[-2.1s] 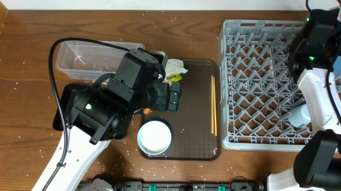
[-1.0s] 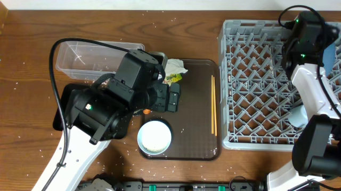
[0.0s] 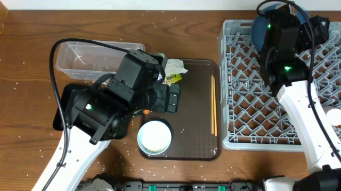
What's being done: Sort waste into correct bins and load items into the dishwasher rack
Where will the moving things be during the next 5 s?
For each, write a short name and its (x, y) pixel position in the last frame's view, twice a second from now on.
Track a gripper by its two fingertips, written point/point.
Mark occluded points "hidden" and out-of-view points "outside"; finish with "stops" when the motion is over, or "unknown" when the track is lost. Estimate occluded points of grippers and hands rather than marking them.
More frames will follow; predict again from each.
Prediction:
dark blue plate: (279, 31) (275, 37) (272, 40) (272, 40) (274, 44) (277, 49) (280, 49) (330, 34) hidden hidden hidden
right gripper: (300, 35)/(304, 39) (290, 47)/(296, 53) (276, 55)/(281, 63) (288, 55)/(292, 62) (285, 58)/(289, 62) (290, 61)/(293, 65) (290, 62)/(294, 67) (327, 59)/(331, 63) outside outside outside

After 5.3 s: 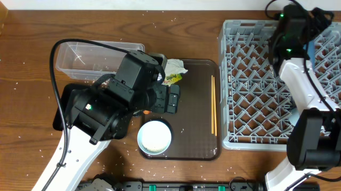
dark blue plate: (309, 53) (302, 55) (298, 57) (283, 66) (275, 70) stops
left gripper: (157, 89)/(169, 94) (156, 90)/(168, 95) (156, 91)/(167, 97) (156, 91)/(167, 97) (155, 91)/(167, 96) (152, 89)/(164, 94) (145, 82)/(159, 86) (152, 79)/(165, 83) (159, 75)/(172, 80) (167, 72)/(178, 77) (163, 67)/(168, 70)
right gripper: (307, 36)/(313, 38) (299, 37)/(304, 38) (292, 39)/(297, 40) (277, 44)/(282, 44) (251, 55)/(256, 49) (240, 69)/(241, 58) (229, 81)/(228, 70) (230, 83)/(228, 73) (230, 85)/(229, 75) stops

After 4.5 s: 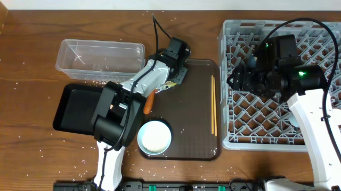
crumpled white napkin: hidden (174, 67) hidden (113, 64) stops
yellow-green foil wrapper: (163, 84) (163, 84) (163, 83) (163, 83) hidden (160, 81) (162, 81) hidden (124, 66) hidden (125, 67)
left gripper: (167, 72)/(178, 77) (163, 67)/(168, 70) (131, 58)/(139, 60) (120, 64)/(136, 66) (155, 78)/(168, 84) (170, 83)/(179, 89) (173, 82)/(178, 85) (151, 73)/(156, 75) (127, 68)/(133, 71) (139, 89)/(152, 96) (151, 103)/(165, 111)

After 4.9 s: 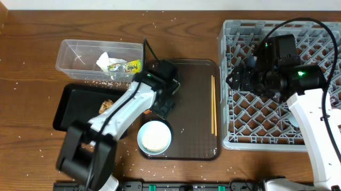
orange carrot: (154, 100) (154, 100) (154, 99) (154, 99) (154, 100) (141, 102) (109, 106) (89, 110) (89, 112) stops
left gripper: (151, 103)/(165, 111) (150, 103)/(164, 111) (149, 99)/(162, 105) (148, 96)/(159, 102) (149, 103)/(158, 106) (137, 106)/(145, 108) (106, 110)/(113, 109) (89, 111)/(97, 109) (92, 107)/(105, 108) (126, 122)/(138, 127) (163, 141)/(173, 149)

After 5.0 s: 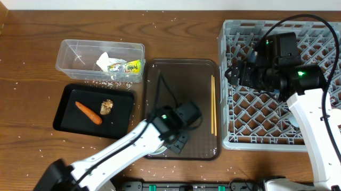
light blue bowl: (155, 137) (155, 137) (153, 136) (152, 135) (124, 114) (113, 104) stops
white rice: (155, 138) hidden hidden hidden (108, 108) (110, 108) (105, 120) stops
left gripper: (163, 141)/(173, 149) (165, 144)/(170, 148) (163, 143)/(169, 147) (162, 141)/(167, 145) (130, 113)/(136, 112) (113, 100)/(119, 96) (105, 104)/(109, 100) stops

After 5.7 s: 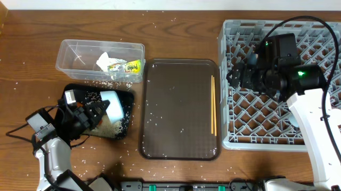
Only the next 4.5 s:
light blue bowl: (112, 106) (120, 107) (146, 95) (184, 71) (225, 61) (244, 53) (247, 48) (256, 55) (251, 57) (243, 66)
left gripper: (106, 105)/(110, 101) (115, 105)/(118, 102) (140, 94)/(144, 91) (177, 71)/(182, 68) (220, 58)/(224, 53) (240, 47)/(244, 42) (242, 40)/(246, 36) (251, 47)/(255, 42) (247, 48)/(253, 41) (238, 59)/(254, 37)
right gripper: (230, 84)/(229, 75) (230, 84)/(229, 75) (242, 83)/(241, 74) (265, 82)/(264, 74) (278, 85)/(275, 79) (283, 86)/(280, 81) stops

